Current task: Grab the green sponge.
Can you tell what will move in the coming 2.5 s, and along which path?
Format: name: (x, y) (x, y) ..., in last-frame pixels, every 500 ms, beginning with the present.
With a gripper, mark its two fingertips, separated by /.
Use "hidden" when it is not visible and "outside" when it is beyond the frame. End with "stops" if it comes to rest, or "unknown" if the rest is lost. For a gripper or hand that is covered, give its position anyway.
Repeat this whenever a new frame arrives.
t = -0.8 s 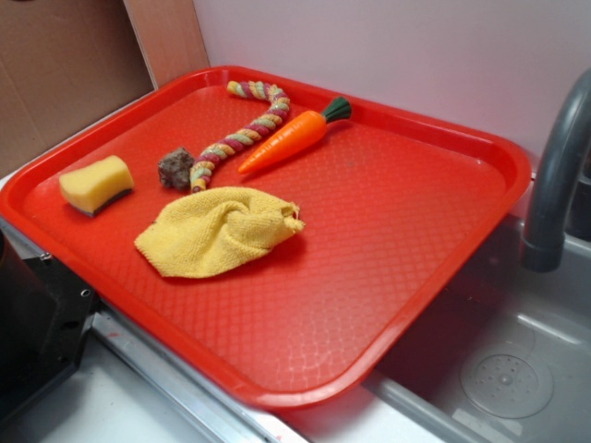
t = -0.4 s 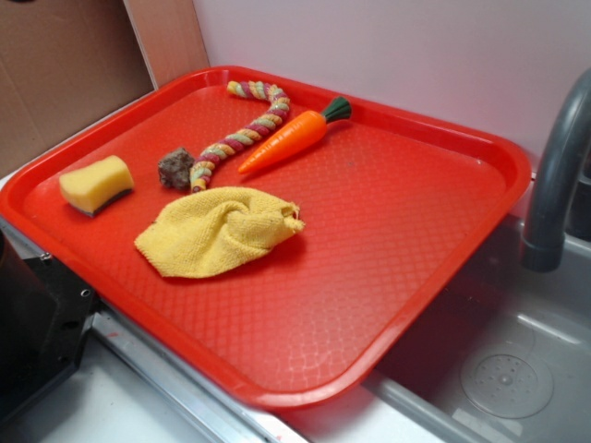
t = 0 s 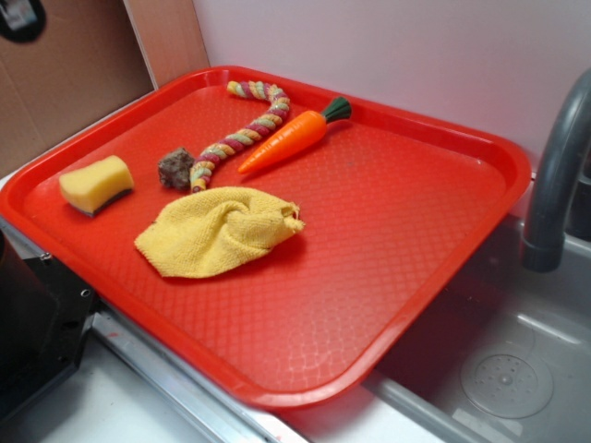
robot's right gripper: outside/(27, 52) (13, 80)/(53, 108) (45, 136)/(84, 164) (73, 181)/(107, 214) (87, 197)/(110, 221) (87, 192)/(104, 208)

